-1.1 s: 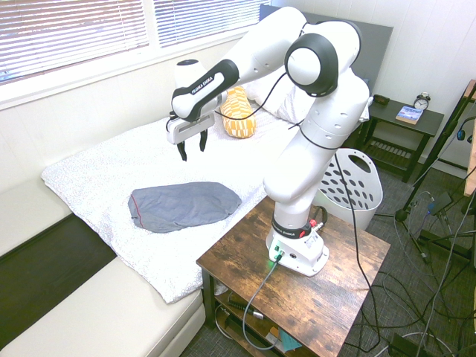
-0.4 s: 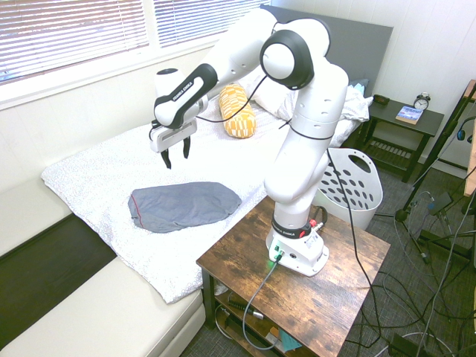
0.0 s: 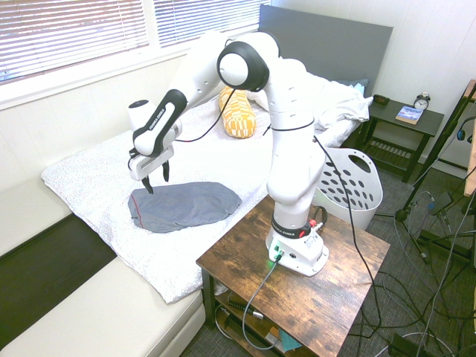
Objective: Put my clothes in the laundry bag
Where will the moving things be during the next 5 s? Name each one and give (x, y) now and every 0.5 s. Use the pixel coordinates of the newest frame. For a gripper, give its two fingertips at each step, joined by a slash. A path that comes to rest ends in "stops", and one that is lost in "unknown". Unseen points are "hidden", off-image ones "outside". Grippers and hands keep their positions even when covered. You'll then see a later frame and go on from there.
grey garment with red trim: (184, 206) (184, 206) (184, 206) (184, 206) (185, 206) (187, 205) (191, 205) (190, 203) (186, 191) (197, 164) (231, 130)
robot gripper: (152, 193)/(167, 181) (143, 211)/(156, 198) (142, 223)/(154, 208) (146, 227)/(155, 212) (150, 225)/(159, 210) (153, 223)/(161, 209) (157, 216)/(161, 208) (155, 203)/(157, 199) (157, 170)/(160, 167) (182, 127)/(187, 124) (226, 86)/(231, 84)

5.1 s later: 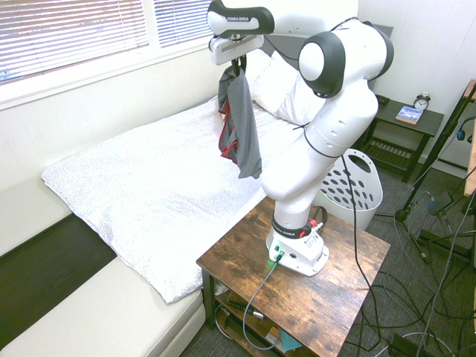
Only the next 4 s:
grey garment with red trim: (239, 121) (277, 112) (301, 138) (324, 167) hidden hidden hidden hidden hidden
robot gripper: (237, 75)/(242, 73) (287, 63)/(293, 60) (311, 92)/(316, 91) (333, 125)/(338, 125) (334, 155)/(342, 156) (318, 174)/(330, 177) (302, 161)/(318, 165) (287, 149)/(306, 153) (277, 141)/(299, 146)

